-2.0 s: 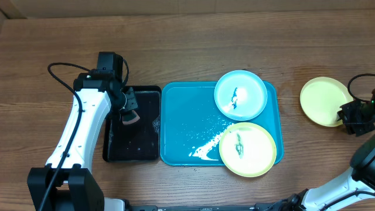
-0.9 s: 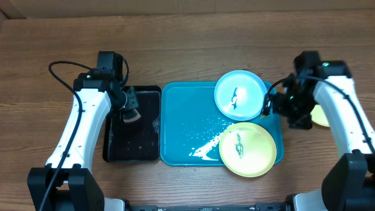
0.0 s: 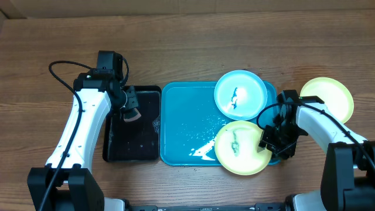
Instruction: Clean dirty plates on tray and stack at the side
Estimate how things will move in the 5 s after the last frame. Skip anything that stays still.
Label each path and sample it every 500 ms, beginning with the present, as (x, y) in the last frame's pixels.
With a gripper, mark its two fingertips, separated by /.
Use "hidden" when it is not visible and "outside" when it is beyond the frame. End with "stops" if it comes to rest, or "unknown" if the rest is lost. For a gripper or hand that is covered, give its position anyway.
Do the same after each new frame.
yellow plate: (243, 148) (238, 142) (226, 149) (209, 143) (202, 132) (196, 126) (193, 126) (193, 122) stops
light blue plate: (241, 95) (242, 90) (242, 90) (243, 89) (246, 87) stops
pink and green sponge: (132, 115) (132, 114) (132, 114) (137, 113) (145, 113) (157, 112) (172, 114) (182, 119) (187, 122) stops
robot's left gripper: (127, 107)/(127, 107) (127, 107)/(128, 107) (127, 105)/(128, 105) (130, 105)/(131, 105) (141, 106)/(141, 106) (153, 104)/(153, 104) (171, 105)/(171, 105) (179, 115)/(179, 115) (172, 123)/(173, 123) (197, 120)/(198, 120) (180, 120)/(180, 120)
robot's right gripper: (259, 152)/(271, 157) (264, 153)/(264, 154) (252, 157)/(252, 158) (232, 123)/(232, 123) (228, 123)/(228, 123) (220, 128)/(220, 128) (219, 127)/(219, 127) (218, 124)/(219, 124) (218, 125)/(218, 125) stops

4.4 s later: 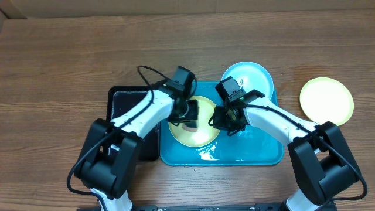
pink and green sponge: (190, 124) (188, 123) (187, 121) (186, 122) (192, 134) (191, 135) (182, 122) (174, 120) (175, 118) (187, 120) (197, 131)
robot's left gripper: (193, 118)/(193, 118) (187, 121)/(187, 121) (170, 112)/(170, 112) (190, 117)/(190, 117) (197, 130)/(197, 130) (191, 129)/(191, 130) (178, 113)/(178, 113) (166, 115)/(166, 115) (171, 111)/(171, 111) (191, 114)/(191, 114) (203, 127)/(204, 127)

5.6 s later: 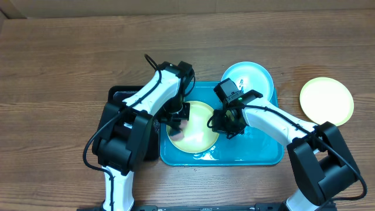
yellow plate: (193, 127) (194, 126) (197, 115) (200, 106) (190, 110) (183, 85) (205, 82) (216, 73) (219, 70) (222, 74) (225, 77)
pink and green sponge: (177, 132) (172, 109) (138, 111) (138, 109) (134, 108) (129, 108) (128, 108) (128, 107) (131, 112) (135, 121) (139, 130)
robot's left gripper: (173, 126)/(174, 126) (168, 102)/(168, 102) (134, 104)/(135, 104) (135, 101)/(135, 101) (132, 100)/(132, 100) (125, 100)/(125, 100) (124, 99)/(125, 99) (125, 99)/(125, 99) (125, 99)/(125, 98) (126, 97)/(126, 97) (135, 121)/(136, 121)
robot's right gripper: (219, 130)/(220, 130) (220, 129)/(220, 130) (224, 113)/(224, 113) (231, 106)/(231, 106) (214, 119)/(214, 119) (212, 95)/(212, 95) (236, 86)/(236, 86) (248, 70)/(248, 70) (253, 70)/(253, 70) stops

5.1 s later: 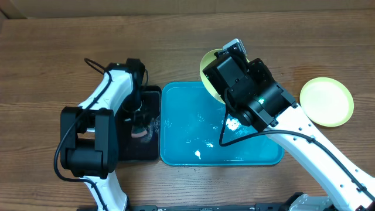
yellow plate: (226, 77) (221, 67) (226, 61) (213, 70) (210, 78) (207, 86) (217, 88) (280, 73) (330, 98) (329, 100) (327, 102)
robot's right gripper: (255, 69)/(255, 69) (248, 58)/(248, 58) (252, 52)/(252, 51) (235, 59)/(235, 59) (235, 67)/(236, 66) (238, 71)/(239, 70) (242, 86)/(242, 86) (315, 84)/(315, 84) (350, 117)/(350, 118) (345, 110)/(350, 118) (290, 77)/(313, 92)

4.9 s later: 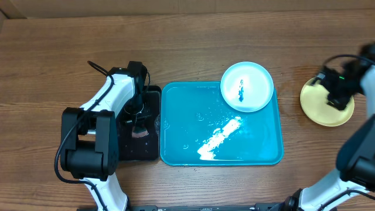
light blue plate: (247, 86) (247, 86) (247, 86) (247, 86) (243, 79) (233, 85) (221, 107) (216, 116) stops
pink and green sponge: (140, 131) (140, 131) (140, 132) (140, 132) (140, 132) (140, 132) (140, 132) (139, 118) (136, 108) hidden hidden
robot's left gripper: (138, 125)/(139, 125) (138, 125)/(139, 125) (138, 126)/(139, 126) (138, 126)/(138, 126) (138, 127)/(138, 127) (138, 127)/(138, 127) (138, 126)/(139, 126) (137, 104)/(137, 104) (130, 98)/(131, 98) stops
robot's right gripper: (306, 84)/(326, 101) (272, 66)/(290, 72) (263, 76)/(279, 81) (263, 81)/(271, 84) (266, 83)/(266, 83) (256, 90)/(256, 90) (241, 118)/(242, 118) stops

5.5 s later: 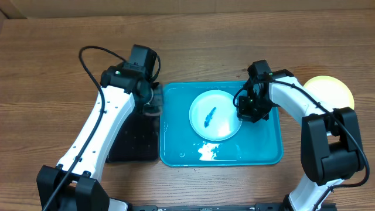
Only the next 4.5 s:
light blue plate: (216, 115) (207, 119) (199, 123) stops
pink and green sponge: (152, 110) (167, 117) (181, 124) (193, 130) (203, 135) (203, 135) (198, 134) (205, 133) (211, 131) (195, 120)
robot's left gripper: (152, 101)/(152, 101) (182, 104)/(182, 104) (179, 116)/(179, 116) (197, 126)/(197, 126) (215, 128)/(215, 128) (181, 131)/(182, 131) (180, 125)/(180, 126) (213, 126)/(213, 126) (214, 126)/(214, 126) (182, 111)/(182, 111)
robot's right gripper: (240, 119)/(240, 119) (224, 122)/(224, 122) (225, 124)/(225, 124) (226, 125)/(226, 125) (227, 125)/(227, 125) stops

